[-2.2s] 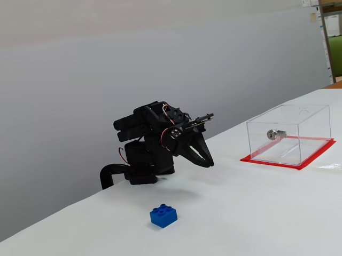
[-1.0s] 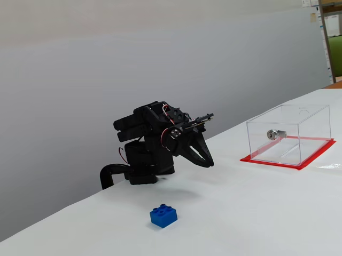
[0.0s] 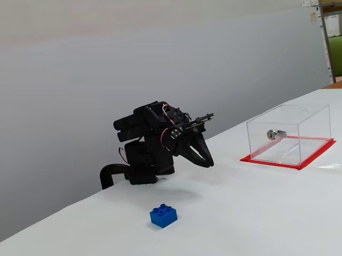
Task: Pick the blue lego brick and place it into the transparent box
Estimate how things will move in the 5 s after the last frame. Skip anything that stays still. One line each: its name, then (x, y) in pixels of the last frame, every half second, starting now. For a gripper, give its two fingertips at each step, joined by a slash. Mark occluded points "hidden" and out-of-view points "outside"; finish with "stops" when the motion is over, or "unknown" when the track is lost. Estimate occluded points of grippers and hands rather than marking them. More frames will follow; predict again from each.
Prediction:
black robot gripper: (208, 166)/(213, 165) (208, 166)/(213, 165) (208, 166)/(213, 165) (208, 166)/(213, 165) (208, 166)/(213, 165) (208, 164)/(212, 163) (208, 162)/(212, 161) (213, 155)/(217, 154) (221, 145)/(226, 144) (230, 135)/(234, 134) (231, 131)/(236, 130)

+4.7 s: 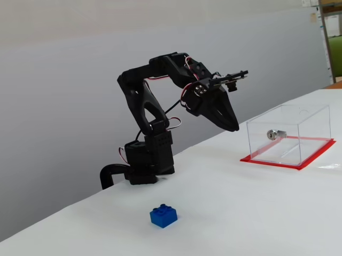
black robot gripper: (234, 131)/(238, 130) (230, 131)/(234, 130) (214, 137)/(220, 136) (190, 147)/(196, 145) (175, 156)/(181, 155) (166, 161)/(172, 161) (153, 173)/(160, 174) (139, 183)/(153, 185) (135, 194)/(156, 195) (142, 203)/(163, 206) (148, 210)/(168, 213)

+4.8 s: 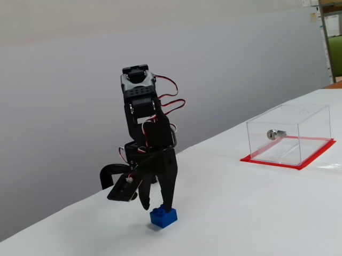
blue lego brick: (164, 216) (164, 216) (164, 216) (165, 212) (168, 203) (177, 169) (186, 135) (203, 103) (236, 81) (268, 74) (285, 83)
black robot gripper: (146, 209)/(168, 212) (149, 212)/(168, 215) (152, 215)/(169, 218) (154, 212)/(171, 214) (157, 202)/(174, 204) (165, 171)/(184, 166) (174, 139)/(194, 128) (192, 107)/(211, 93) (230, 81)/(242, 72) (268, 72)/(273, 69) (286, 72)/(289, 71)

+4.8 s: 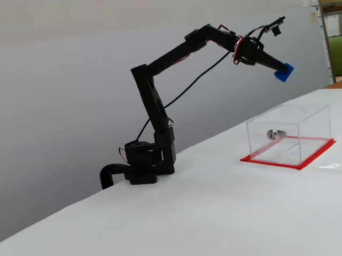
blue lego brick: (284, 73) (286, 98) (289, 124) (287, 145) (284, 143) stops
black robot gripper: (286, 70)/(288, 69) (286, 74)/(291, 73) (285, 78)/(294, 77) (285, 81)/(296, 79) (285, 81)/(296, 79) (285, 81)/(288, 79) (283, 69)/(285, 68) (263, 86)/(265, 85) (237, 112)/(241, 110) (212, 137)/(216, 135) (209, 158)/(214, 157)

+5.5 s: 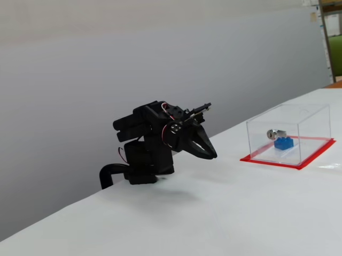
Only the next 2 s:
black robot gripper: (212, 158)/(216, 157) (208, 166)/(213, 164) stops

